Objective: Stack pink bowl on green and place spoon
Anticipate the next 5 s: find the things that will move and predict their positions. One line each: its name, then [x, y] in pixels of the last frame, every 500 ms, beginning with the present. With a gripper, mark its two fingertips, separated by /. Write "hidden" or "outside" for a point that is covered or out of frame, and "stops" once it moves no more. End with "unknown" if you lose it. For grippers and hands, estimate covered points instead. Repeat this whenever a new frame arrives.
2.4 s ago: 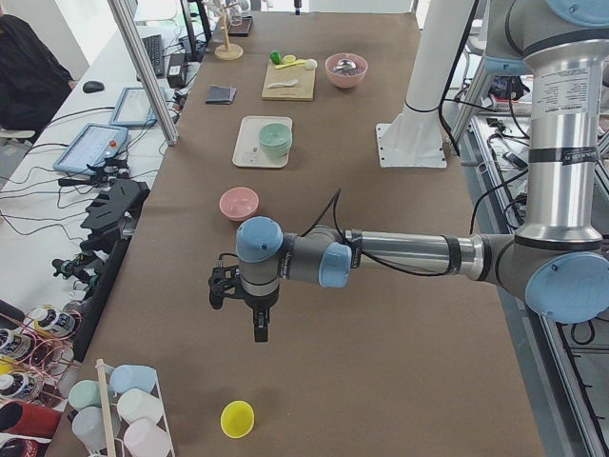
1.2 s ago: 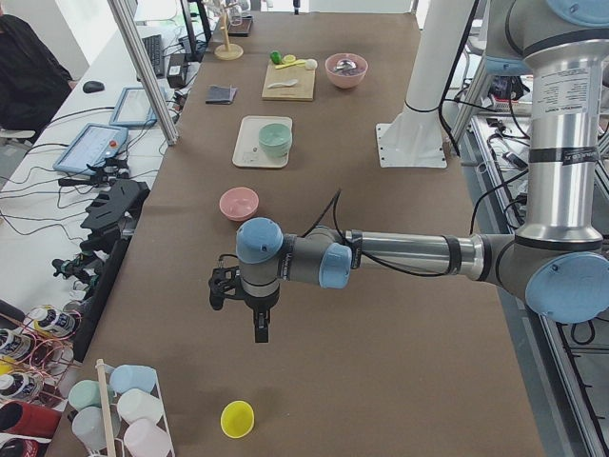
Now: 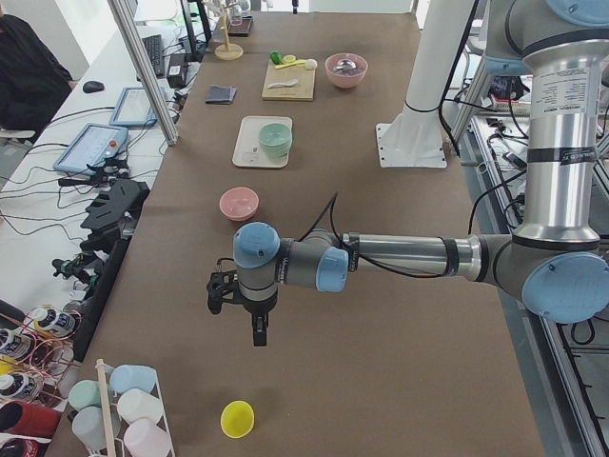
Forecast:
left gripper: [260, 346]/[260, 340] [259, 345]/[260, 339] [259, 344]/[260, 338] [259, 344]/[260, 339] [256, 341]/[257, 336] [233, 308]/[234, 303] [226, 274]/[229, 268] [226, 239]/[229, 233] [227, 231]/[230, 223] [228, 229]/[231, 219] [227, 221]/[232, 211]

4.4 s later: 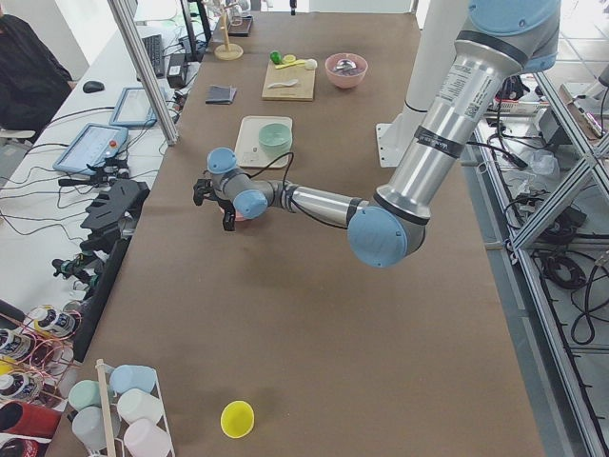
small pink bowl: [239, 204] hidden hidden hidden [228, 160] [224, 155] [222, 152] [222, 151] [222, 151] [227, 145] [239, 133]
white spoon: [284, 84] [284, 84] [284, 84] [284, 84] [284, 84] [284, 84] [284, 84] [284, 84] [284, 84] [280, 78] [272, 64]
left gripper: [228, 230]/[231, 220] [227, 222]/[232, 212] [226, 214]/[232, 204] [224, 203]/[231, 193] [220, 182]/[227, 172] [219, 177]/[225, 168] [219, 174]/[224, 165] [219, 173]/[224, 164] [219, 173]/[224, 164] [225, 166]/[229, 158] [238, 151]/[242, 143]
right gripper: [293, 15]/[293, 13] [290, 15]/[290, 13] [287, 15]/[287, 13] [281, 20]/[281, 18] [268, 45]/[268, 42] [271, 66]/[271, 62] [275, 82]/[275, 79] [276, 85]/[276, 81] [277, 86]/[277, 83] [275, 81]/[275, 78] [267, 67]/[267, 64]

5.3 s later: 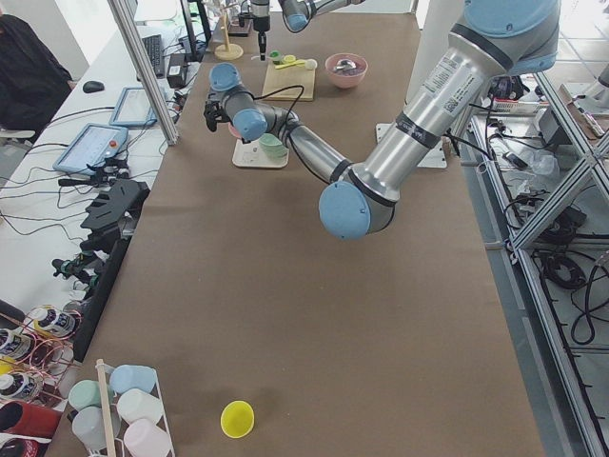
small pink bowl: [245, 127] [266, 127] [271, 129] [273, 132] [274, 133] [274, 133] hidden [274, 133] stops
white spoon: [267, 57] [266, 51] [265, 50] [265, 49] [264, 47] [264, 46] [261, 67] [268, 96] [268, 109] [266, 119] [265, 123]
left gripper: [245, 144]/[248, 136] [264, 142]/[266, 134] [269, 144]/[270, 136] [271, 146]/[272, 138] [270, 145]/[271, 137] [269, 145]/[270, 137] [235, 161]/[238, 155] [221, 207]/[223, 201] [220, 221]/[222, 216] [222, 228]/[224, 222] [216, 240]/[218, 234]
right gripper: [263, 60]/[263, 57] [260, 53]/[260, 50] [260, 51]/[260, 49] [260, 50]/[260, 48] [259, 50]/[259, 47] [258, 49]/[258, 46] [257, 69]/[257, 66] [261, 96]/[261, 94] [260, 109]/[261, 106] [259, 118]/[260, 115] [258, 109]/[259, 106]

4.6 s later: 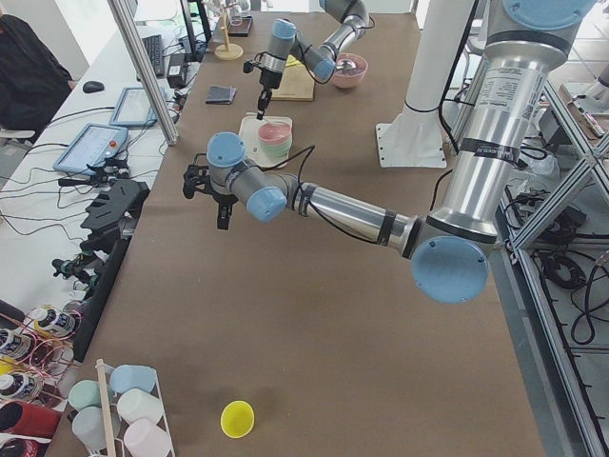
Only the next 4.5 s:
left gripper: [223, 228]/[225, 223] [215, 242]/[217, 236] [208, 255]/[210, 248] [202, 272]/[205, 265] [206, 301]/[208, 294] [209, 330]/[211, 324] [219, 349]/[221, 343] [225, 346]/[227, 340] [228, 337]/[230, 331] [232, 328]/[234, 322]
right gripper: [259, 119]/[260, 116] [258, 108]/[259, 105] [257, 97]/[258, 93] [260, 81]/[261, 78] [272, 51]/[273, 48] [285, 20]/[285, 18] [295, 9]/[295, 7] outside outside outside

